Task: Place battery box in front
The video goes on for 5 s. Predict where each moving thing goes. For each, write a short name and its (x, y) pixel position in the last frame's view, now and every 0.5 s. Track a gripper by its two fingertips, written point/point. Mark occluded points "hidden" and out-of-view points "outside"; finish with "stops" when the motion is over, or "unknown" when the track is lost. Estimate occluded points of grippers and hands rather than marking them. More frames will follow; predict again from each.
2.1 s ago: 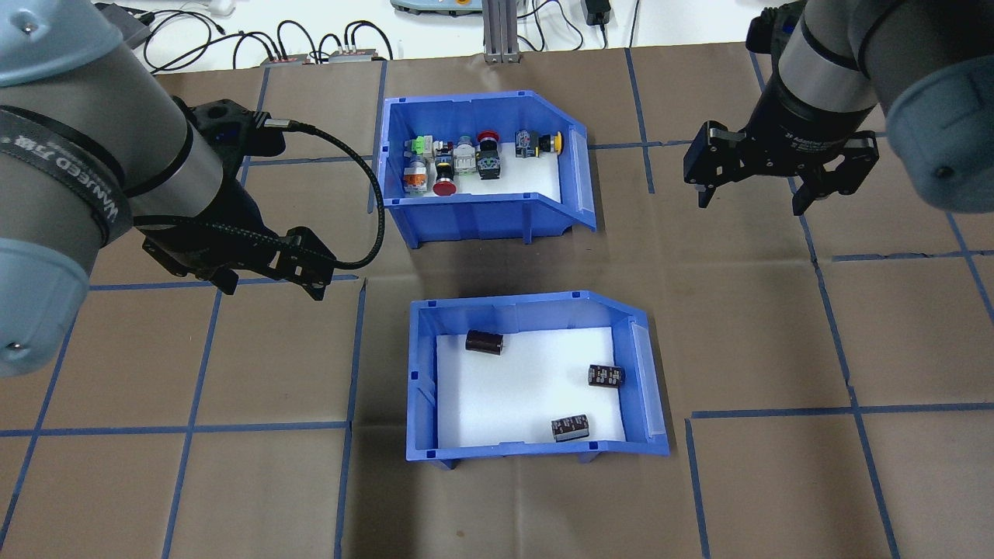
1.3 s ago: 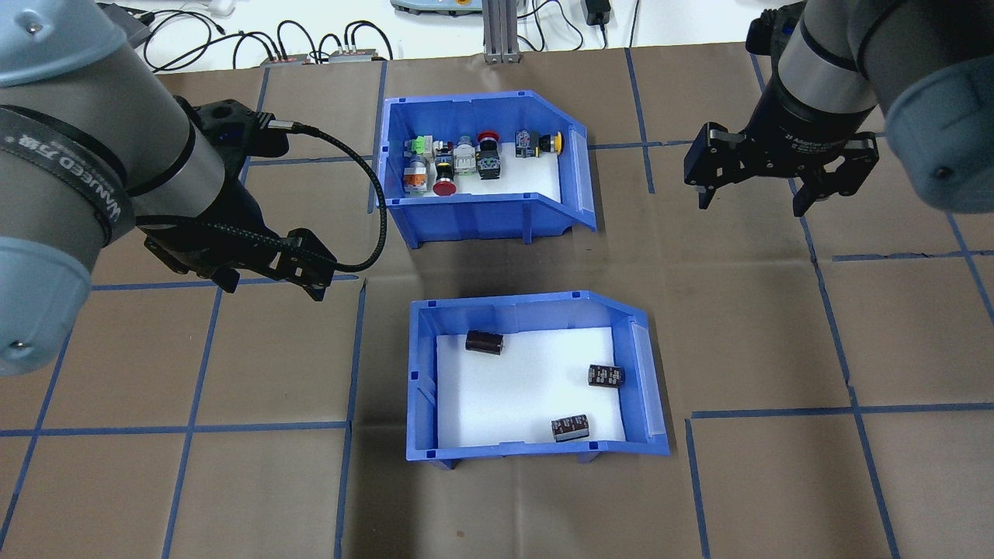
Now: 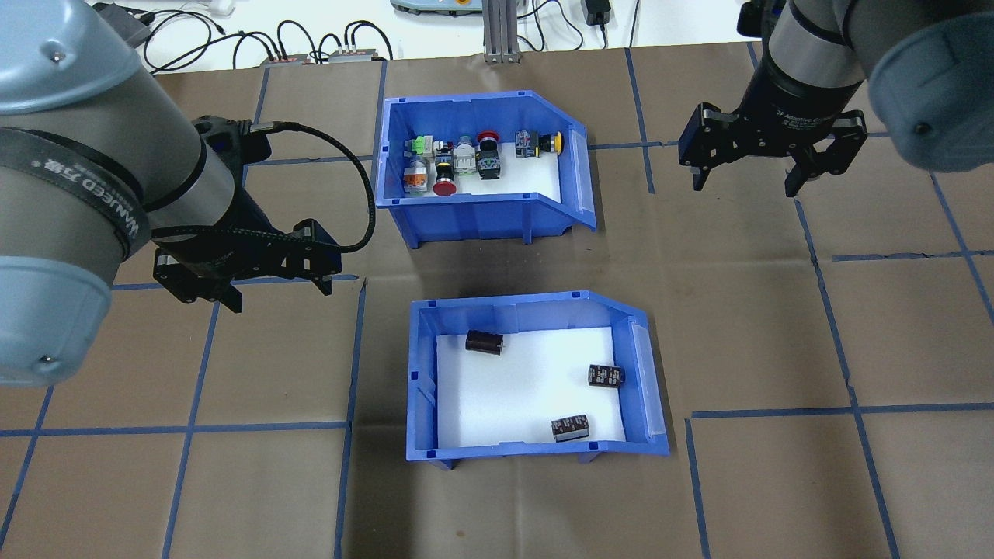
robot's left gripper: (245, 304)/(326, 289) (248, 311)/(327, 285) (248, 344)/(323, 303) (262, 383)/(325, 324) (297, 410)/(345, 340) (358, 448)/(386, 370) (438, 455)/(446, 377) (484, 463)/(486, 387) (505, 471)/(505, 398) (507, 478)/(506, 407) (505, 482)/(504, 419)
robot's right gripper: (700, 186)/(785, 192) (699, 180)/(784, 187) (699, 180)/(784, 186) (699, 180)/(784, 186) (689, 168)/(770, 167) (649, 131)/(715, 109) (569, 140)/(608, 97) (515, 173)/(531, 121) (463, 209)/(468, 156) (454, 238)/(456, 190) (460, 232)/(461, 222)

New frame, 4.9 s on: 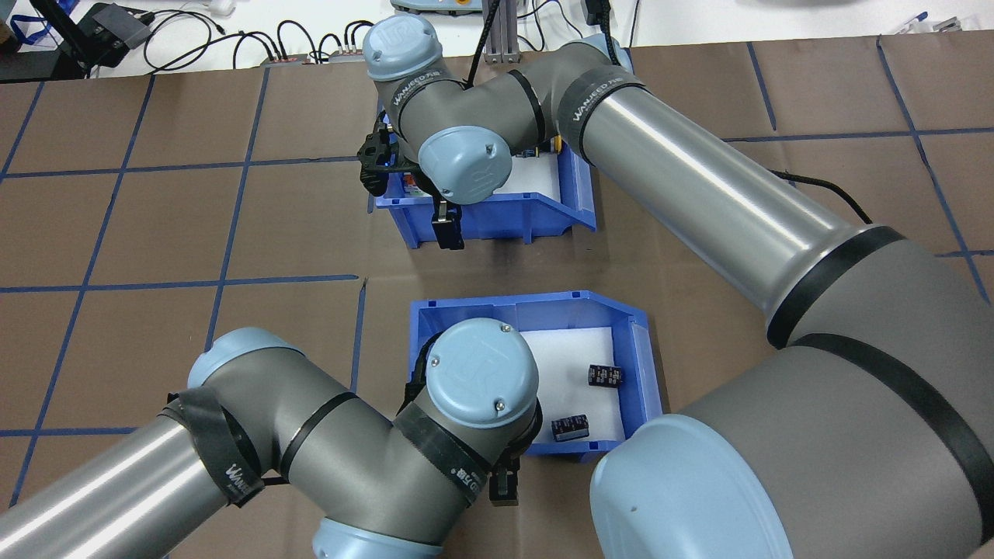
blue bin with colored push buttons: (485, 168) (486, 169) (503, 159) (560, 137) (674, 129) (777, 147) (825, 157) (831, 159) (838, 177) (851, 200) (857, 235)
blue bin with black batteries: (534, 377) (534, 377) (534, 378) (537, 382) (532, 379) (466, 325) (445, 257) (461, 212) (511, 165) (536, 148) (541, 159)
robot's left gripper: (506, 480)/(505, 416) (505, 481)/(504, 427) (505, 462)/(505, 454) (527, 473)/(527, 473) (500, 455)/(500, 455) (429, 394)/(429, 394) (413, 310)/(413, 310) (457, 241)/(457, 241) (501, 208)/(501, 205) (520, 215)/(516, 169) (523, 210)/(521, 159)
robot's right gripper: (459, 236)/(460, 218) (463, 215)/(463, 211) (486, 169)/(486, 166) (553, 136)/(553, 135) (667, 129)/(667, 128) (780, 147)/(780, 147) (834, 157)/(834, 156) (842, 162)/(841, 161) (845, 185)/(845, 184) (871, 210)/(871, 209) (870, 279)/(870, 278)

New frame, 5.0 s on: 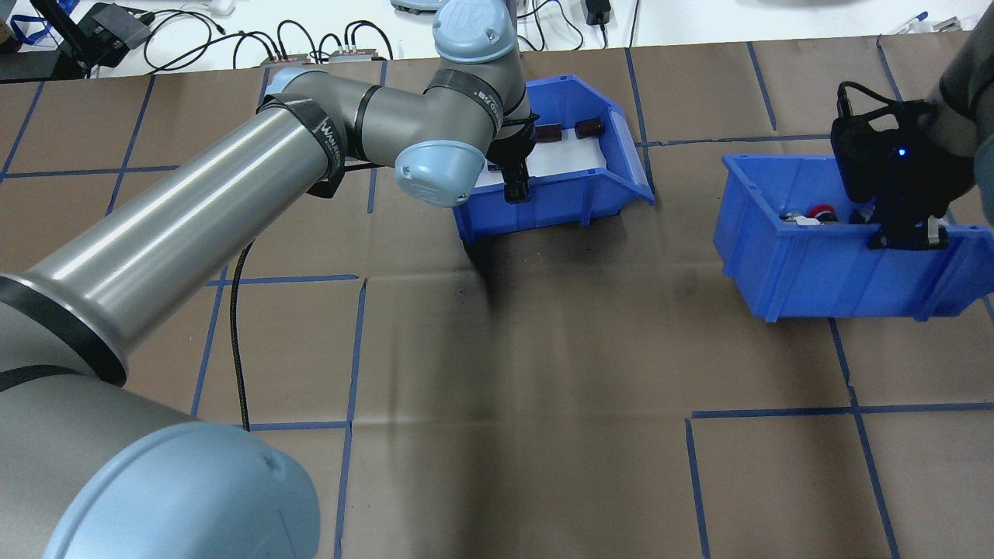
blue bin with colored push buttons: (857, 238) (838, 311) (784, 326) (709, 333) (645, 337) (601, 338) (579, 337) (581, 343) (583, 351) stops
robot's left gripper: (522, 209)/(520, 158) (498, 202)/(509, 149) (428, 210)/(474, 164) (340, 218)/(420, 198) (287, 256)/(373, 262) (267, 262)/(351, 269) (231, 271)/(316, 277) (200, 285)/(289, 291) (198, 293)/(287, 299) stops
robot's right gripper: (870, 284)/(869, 283) (857, 338)/(857, 336) (791, 348)/(791, 346) (706, 364)/(706, 362) (623, 375)/(623, 373) (579, 374)/(579, 372) (550, 365)/(550, 363) (558, 409)/(559, 366) (556, 437)/(559, 370) (555, 429)/(562, 354) (573, 371)/(595, 299)

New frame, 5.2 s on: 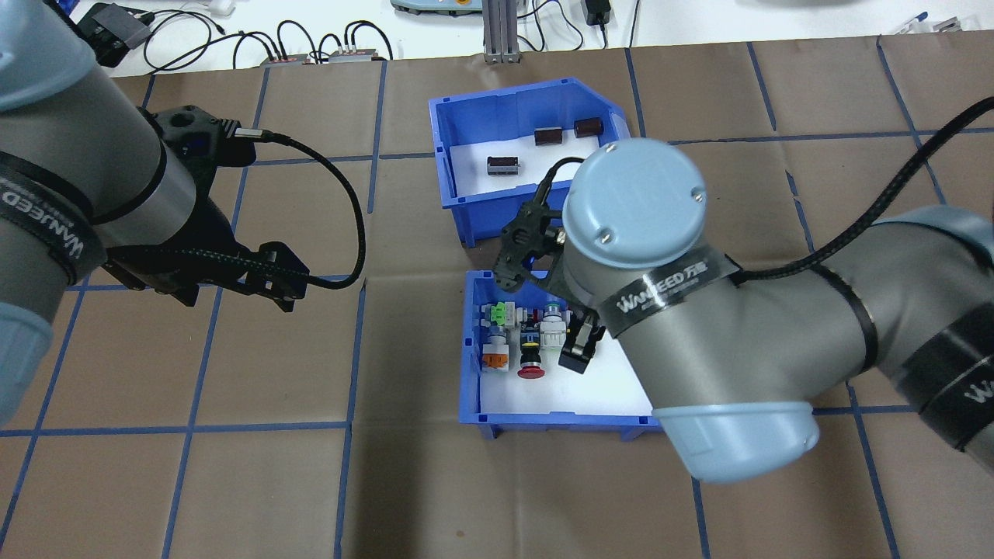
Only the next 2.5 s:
robot's right gripper: (580, 344)/(609, 275) (629, 268)/(686, 220) (692, 217)/(773, 205) (716, 189)/(802, 203) (697, 157)/(782, 166) (692, 152)/(777, 157)

